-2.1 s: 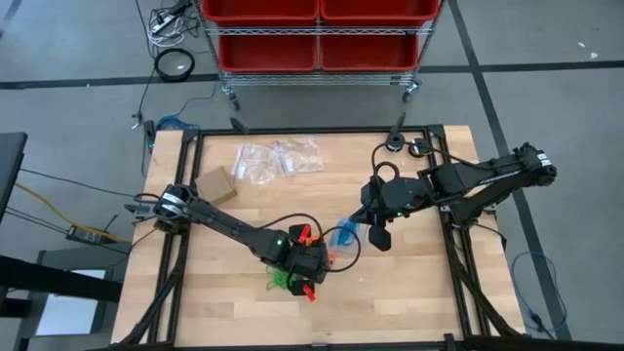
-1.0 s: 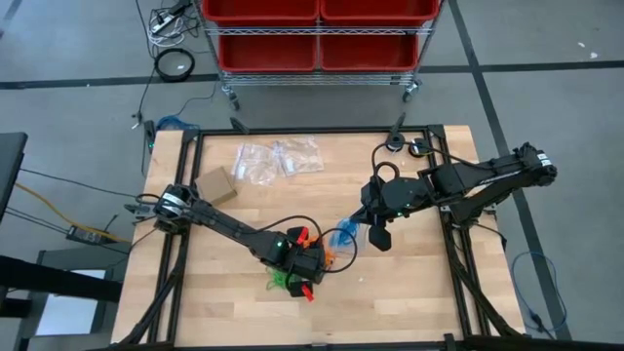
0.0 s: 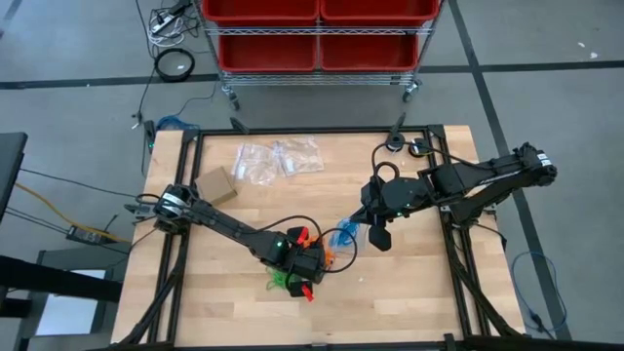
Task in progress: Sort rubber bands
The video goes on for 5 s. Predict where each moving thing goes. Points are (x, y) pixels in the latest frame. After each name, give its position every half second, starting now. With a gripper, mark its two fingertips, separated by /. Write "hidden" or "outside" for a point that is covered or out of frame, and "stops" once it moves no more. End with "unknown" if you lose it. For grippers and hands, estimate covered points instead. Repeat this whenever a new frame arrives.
clear zip bag with blue rubber bands: (345, 237) (345, 237) (344, 238) (338, 243) (332, 244) (333, 244) (342, 228) (347, 222) (353, 215) stops
blue rubber band: hidden hidden hidden (337, 268) (339, 255) (339, 251) hidden hidden hidden hidden hidden
robot's left gripper: (310, 261)/(310, 264) (310, 261)/(310, 262) (317, 265)/(317, 265) (338, 261)/(338, 261) (334, 249)/(334, 250) (337, 246)/(338, 252) (330, 268)/(331, 278) (315, 303)/(315, 312) (317, 279)/(317, 287) (313, 280)/(312, 287) (308, 274)/(308, 281)
robot's right gripper: (351, 220)/(351, 220) (350, 220)/(350, 220) (351, 220)/(351, 220) (339, 231)/(339, 231) (334, 230)/(334, 230) (335, 231)/(335, 231) (343, 212)/(343, 212) (361, 189)/(361, 189) (359, 194)/(359, 194) (360, 197)/(360, 197) (356, 200)/(356, 200)

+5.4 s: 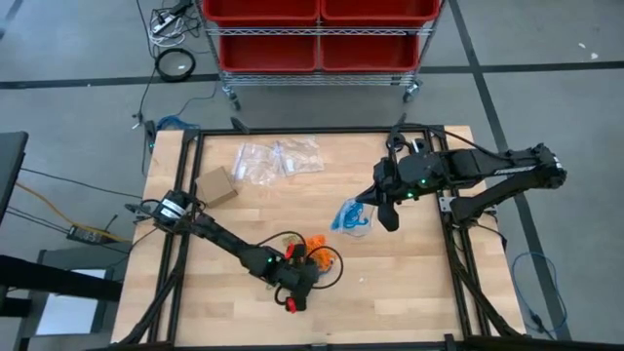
clear zip bag with blue rubber bands: (353, 217) (354, 220) (353, 223) (346, 235) (343, 240) stops
blue rubber band: (321, 268) (321, 268) (321, 268) (321, 268) (321, 268) (321, 268) (321, 268) (323, 268) (336, 269) (346, 261) (349, 248)
robot's left gripper: (305, 282)/(305, 283) (308, 288)/(308, 288) (310, 290)/(310, 290) (326, 290)/(326, 290) (312, 298)/(312, 303) (307, 298)/(306, 313) (310, 287)/(310, 300) (308, 308)/(308, 308) (333, 296)/(333, 296) (349, 254)/(349, 254) (350, 241)/(350, 244)
robot's right gripper: (356, 200)/(356, 200) (356, 201)/(356, 201) (357, 205)/(357, 205) (346, 221)/(346, 221) (343, 224)/(343, 224) stops

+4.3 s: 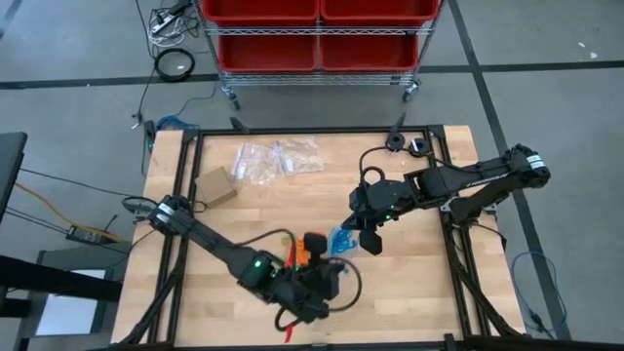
clear zip bag with blue rubber bands: (342, 241) (342, 240) (344, 241) (342, 232) (340, 224) (342, 222) (346, 225) (345, 227) (345, 229) (341, 238) (342, 241)
blue rubber band: (343, 269) (349, 248) (348, 249) hidden hidden hidden hidden hidden hidden hidden hidden
blue rubber band: hidden hidden hidden hidden hidden hidden hidden hidden (323, 279) (325, 295) (328, 300)
robot's left gripper: (343, 266)/(343, 266) (349, 243)/(349, 244) (350, 243)/(351, 252) (334, 282)/(334, 295) (321, 296)/(321, 307) (318, 269)/(319, 279) (320, 266)/(320, 272) (320, 283)/(320, 284) (316, 287)/(316, 287) (326, 272)/(326, 272) (319, 297)/(319, 301)
robot's right gripper: (342, 227)/(342, 227) (342, 227)/(342, 227) (343, 227)/(343, 227) (345, 227)/(345, 227) (341, 209)/(341, 209) (346, 206)/(346, 206) (347, 211)/(347, 211) (347, 210)/(347, 210) (347, 212)/(347, 212) (341, 226)/(341, 226) (342, 225)/(342, 225)

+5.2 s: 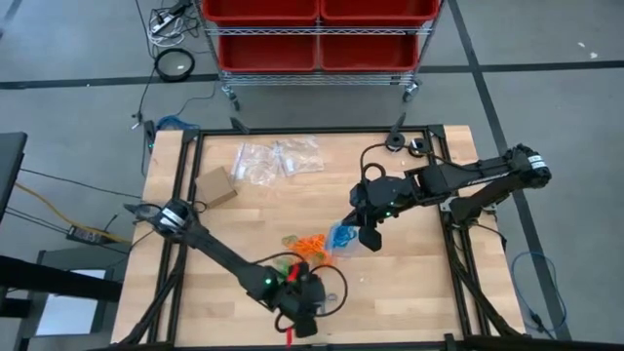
clear zip bag with blue rubber bands: (343, 240) (344, 243) (348, 252) (340, 249) (332, 246) (325, 244) (322, 239) (323, 229) stops
robot's left gripper: (319, 296)/(320, 306) (325, 297)/(328, 308) (324, 298)/(325, 299) (310, 276)/(310, 276) (322, 251)/(322, 251) (323, 246)/(323, 246) (323, 241)/(323, 245) (302, 241)/(304, 248) (302, 250)/(307, 255) (306, 244)/(312, 250) (308, 234)/(319, 245)
robot's right gripper: (343, 224)/(343, 224) (344, 228)/(344, 228) (346, 235)/(346, 235) (346, 235)/(346, 235) (328, 237)/(328, 237) (318, 233)/(318, 233) (318, 233)/(318, 233) (325, 211)/(325, 211) stops

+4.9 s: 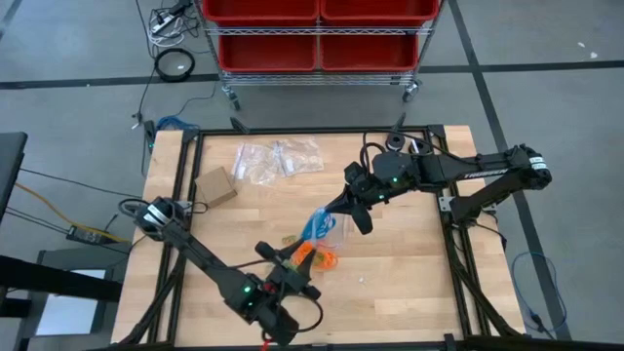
clear zip bag with blue rubber bands: (325, 228) (325, 229) (325, 234) (316, 242) (317, 250) (313, 255) (310, 258) (311, 261) stops
robot's left gripper: (305, 237)/(315, 247) (318, 232)/(325, 239) (321, 239)/(321, 239) (315, 256)/(315, 256) (306, 261)/(306, 261) (295, 261)/(295, 261) (297, 268)/(297, 268) (298, 271)/(298, 271) stops
robot's right gripper: (326, 210)/(326, 210) (324, 210)/(324, 210) (328, 221)/(328, 221) (333, 223)/(333, 223) (345, 233)/(341, 226) (346, 244)/(342, 234) (333, 248)/(329, 239) (330, 239)/(328, 231) (343, 253)/(338, 241) (342, 254)/(335, 234) (338, 258)/(332, 243)

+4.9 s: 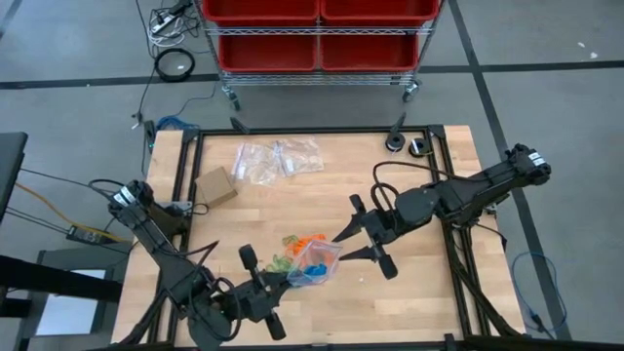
clear zip bag with blue rubber bands: (315, 264) (314, 263) (313, 263) (313, 265) (316, 270) (334, 281) (345, 274) (349, 274) stops
robot's left gripper: (301, 273)/(301, 273) (301, 273)/(301, 273) (294, 272)/(294, 272) (294, 275)/(294, 275) (297, 279)/(297, 279) (319, 282)/(319, 282) (331, 274)/(331, 274) stops
robot's right gripper: (339, 259)/(333, 244) (336, 256)/(331, 245) (337, 245)/(337, 245) (342, 248)/(341, 247) (352, 247)/(348, 236) (345, 263)/(340, 253) (343, 272)/(338, 264) (340, 271)/(337, 267) (340, 272)/(338, 268) (346, 279)/(342, 273) (342, 271)/(342, 271)

